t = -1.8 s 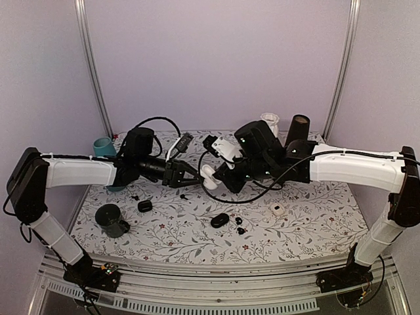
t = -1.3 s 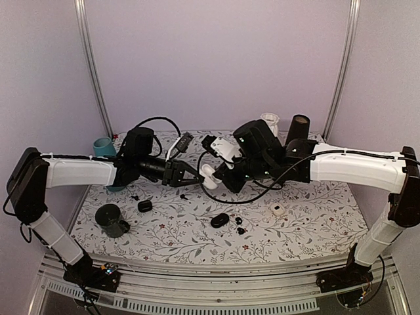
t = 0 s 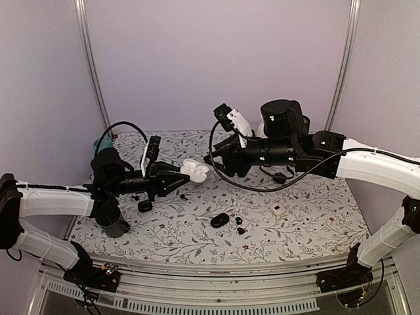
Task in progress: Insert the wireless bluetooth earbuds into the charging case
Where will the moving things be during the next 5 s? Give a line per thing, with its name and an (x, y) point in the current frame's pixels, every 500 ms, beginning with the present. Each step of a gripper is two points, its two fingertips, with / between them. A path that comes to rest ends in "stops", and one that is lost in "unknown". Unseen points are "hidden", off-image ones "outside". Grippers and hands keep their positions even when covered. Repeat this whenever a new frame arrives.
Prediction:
white charging case: (195, 170) (187, 158) (179, 147) stops
robot's left gripper: (189, 174)/(189, 178) (180, 158)/(181, 162) (174, 152)/(176, 155) stops
robot's right gripper: (205, 159)/(215, 149) (227, 156)/(241, 151) (236, 181)/(244, 180) (243, 203)/(248, 202) (245, 209)/(247, 209) (234, 212)/(237, 212) (230, 207)/(234, 206) (232, 205)/(238, 205) (238, 207)/(242, 207) (240, 213)/(243, 212) (233, 214)/(236, 213)

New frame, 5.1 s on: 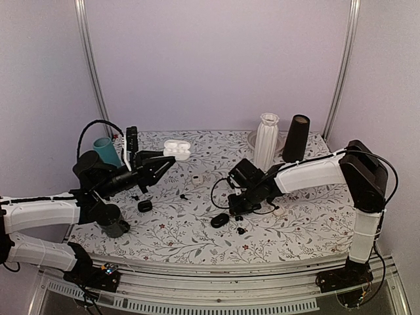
white charging case: (177, 150) (177, 150) (176, 150) (176, 150) (175, 150) (173, 150) (171, 150) (169, 151) stops
white earbud: (230, 209) (225, 208) (225, 208) (224, 209) (223, 208) (220, 206) stops
robot's left gripper: (172, 155)/(173, 158) (171, 155)/(173, 158) (171, 155)/(173, 158) (171, 154)/(173, 158) (170, 155)/(171, 158) (168, 155)/(170, 158) (166, 156)/(168, 159) (164, 156)/(166, 159) stops
robot's right gripper: (230, 212)/(234, 211) (220, 203)/(225, 203) (224, 201)/(228, 201) (225, 208)/(228, 207) (224, 210)/(227, 210) (218, 210)/(221, 210) (214, 201)/(217, 201) (218, 192)/(223, 191) (217, 194)/(221, 192) (219, 198)/(223, 196) (220, 202)/(224, 200)

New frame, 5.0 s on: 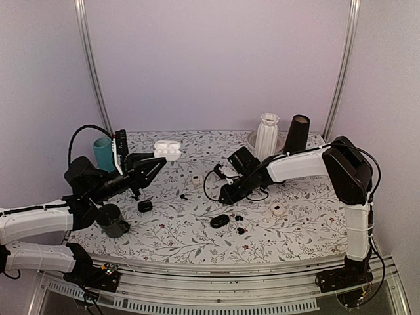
white charging case: (167, 150) (167, 150) (167, 150) (167, 150) (173, 156) (188, 162) (198, 165) (202, 167) (204, 169) stops
white earbud: (219, 205) (219, 205) (217, 207) (217, 207) (219, 204) (225, 166) (226, 157) (217, 155) (204, 158) (199, 162) (199, 162)
robot's left gripper: (163, 155)/(164, 159) (163, 156)/(165, 159) (163, 156)/(165, 159) (163, 156)/(164, 159) (167, 160)/(169, 163) (182, 165)/(183, 169) (192, 168)/(192, 172) (196, 169)/(195, 173) (200, 171)/(199, 175) stops
robot's right gripper: (220, 202)/(224, 200) (219, 202)/(223, 200) (217, 208)/(221, 206) (217, 208)/(220, 207) (220, 204)/(222, 203) (227, 166)/(229, 165) (227, 159)/(229, 158) (220, 156)/(221, 155) (202, 166)/(203, 164) stops

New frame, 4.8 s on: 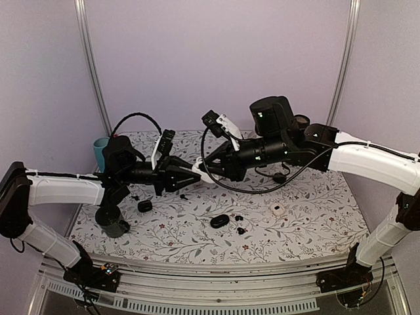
white charging case: (205, 171) (205, 170) (205, 169) (204, 169) (204, 167) (203, 165) (202, 162) stops
robot's left gripper: (201, 173)/(200, 178) (201, 173)/(200, 177) (200, 171)/(199, 175) (199, 172)/(199, 176) (199, 170)/(198, 174) (199, 167)/(198, 171) (198, 164)/(197, 168) stops
robot's right gripper: (200, 168)/(202, 166) (200, 168)/(202, 165) (200, 165)/(202, 162) (198, 166)/(202, 162) (197, 167)/(202, 161) (197, 165)/(203, 159) (200, 160)/(206, 154) (200, 157)/(204, 153) (200, 155)/(203, 153) (198, 161)/(200, 159) (197, 162)/(202, 157)

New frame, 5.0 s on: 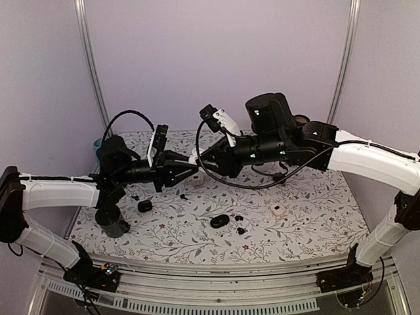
white charging case: (202, 161) (198, 159) (190, 151) (186, 149) (188, 149) (191, 148) (192, 146) (193, 147) (196, 152) (200, 161) (202, 165)
white earbud: (196, 159) (192, 158) (184, 151) (180, 149) (182, 149) (185, 148) (186, 145) (187, 146) (190, 151) (194, 159) (197, 163)
white earbud: (237, 209) (237, 209) (237, 209) (237, 209) (237, 209) (237, 209) (237, 209) (237, 207) (238, 192) (233, 168) (222, 162)
robot's left gripper: (198, 164)/(198, 168) (193, 162)/(193, 166) (182, 154)/(183, 158) (180, 153)/(181, 157) (182, 154)/(183, 157) (186, 154)/(187, 157) (187, 150)/(188, 153) (187, 151)/(188, 154) (190, 156)/(191, 159) (194, 164)/(194, 168) (197, 168)/(196, 172)
robot's right gripper: (197, 162)/(202, 157) (206, 154)/(214, 147) (230, 176)/(239, 171) (241, 194)/(247, 192) (237, 200)/(243, 198) (236, 201)/(241, 200) (232, 204)/(237, 203) (234, 205)/(236, 204) (237, 189)/(238, 189) (238, 160)/(239, 159) (223, 162)/(223, 161)

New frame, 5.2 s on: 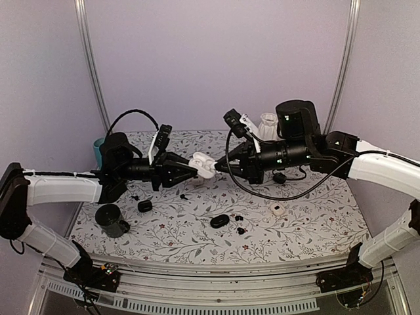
white charging case: (203, 165) (203, 166) (203, 166) (203, 163) (202, 162) (198, 161) (198, 158) (198, 155) (198, 158) stops
white earbud: (197, 163) (198, 164) (197, 164) (197, 161) (196, 160) (192, 159) (192, 157) (192, 154) (192, 157) (193, 157) hidden
white earbud: (214, 167) (209, 169) (208, 168) (207, 166) (206, 165) (204, 164) (203, 161) (203, 158) (204, 161) (205, 161) hidden
robot's left gripper: (198, 168)/(197, 172) (198, 170)/(197, 174) (199, 169)/(197, 173) (198, 166)/(197, 170) (198, 165)/(196, 168) (195, 165)/(194, 168) (193, 160)/(192, 163) stops
robot's right gripper: (216, 167)/(216, 166) (211, 170)/(212, 170) (210, 169)/(210, 168) (209, 168)/(210, 167) (207, 166)/(209, 163) (206, 166)/(209, 162) (205, 167)/(211, 158) (219, 142)/(229, 134) (214, 142)/(225, 140) (207, 155)/(215, 152) (211, 153)/(217, 149)

